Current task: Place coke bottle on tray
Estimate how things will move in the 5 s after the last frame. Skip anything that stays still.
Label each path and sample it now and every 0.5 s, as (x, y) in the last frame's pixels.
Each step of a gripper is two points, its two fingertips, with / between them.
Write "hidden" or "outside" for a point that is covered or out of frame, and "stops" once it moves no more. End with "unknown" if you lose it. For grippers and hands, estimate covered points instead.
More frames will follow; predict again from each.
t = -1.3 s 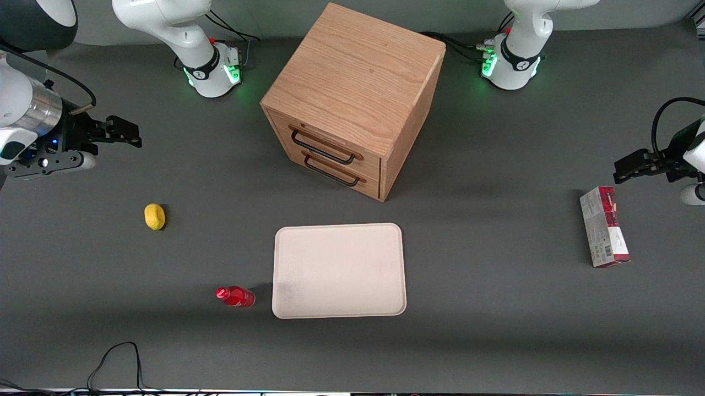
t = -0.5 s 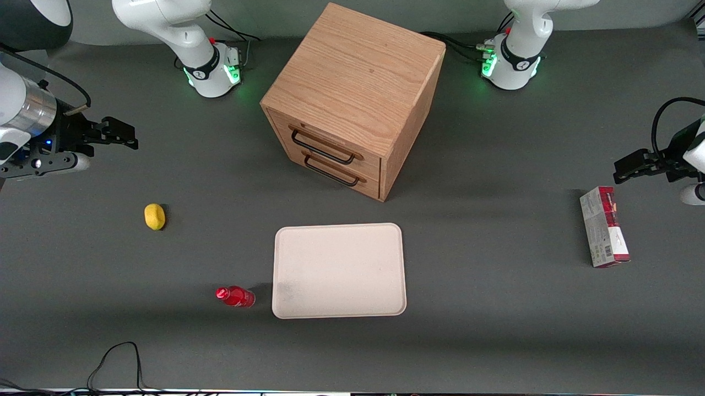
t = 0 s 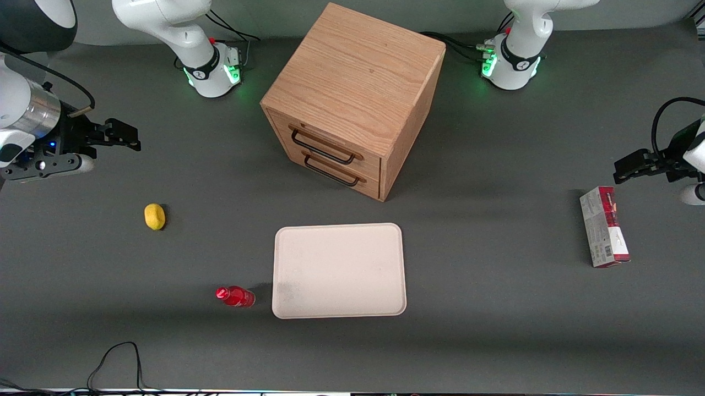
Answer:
gripper: (98, 154)/(138, 147) (103, 165)/(144, 157) (123, 222)/(166, 213) (165, 258)/(205, 248) (181, 271)/(219, 262) (203, 283)/(237, 275) (209, 295)/(242, 287) (212, 298)/(245, 290) (211, 300)/(243, 293) (222, 298)/(233, 295) (221, 295)/(232, 292)

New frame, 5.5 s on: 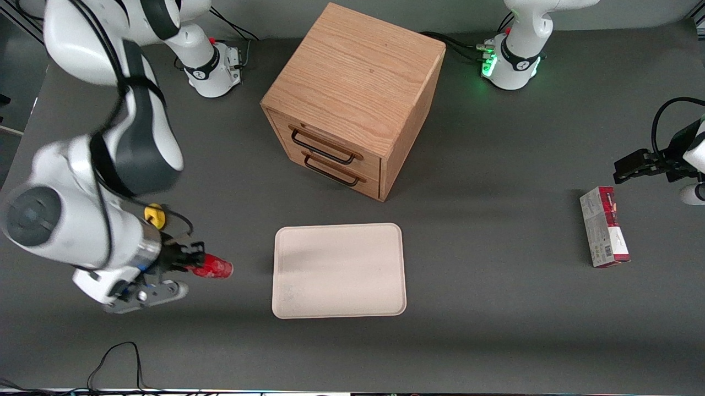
red coke bottle: (210, 266) (189, 229) (207, 249) (258, 284) (270, 285) (281, 286) stops
gripper: (189, 267)/(202, 264) (163, 227)/(177, 223) (188, 249)/(201, 246) (242, 283)/(254, 280) (260, 285)/(272, 282) (266, 285)/(278, 282) (259, 286)/(285, 281) (254, 287)/(288, 280) (252, 288)/(287, 281) (244, 288)/(279, 281) (188, 266)/(225, 257)

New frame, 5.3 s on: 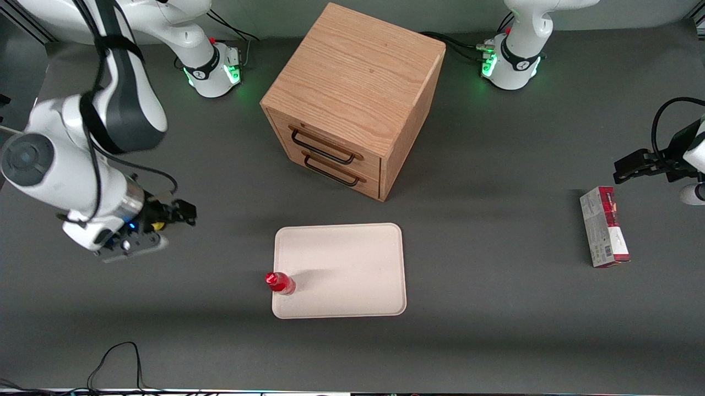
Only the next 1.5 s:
gripper: (154, 230)/(191, 221) (134, 203)/(171, 195) (114, 208)/(154, 201) (105, 203)/(144, 198)

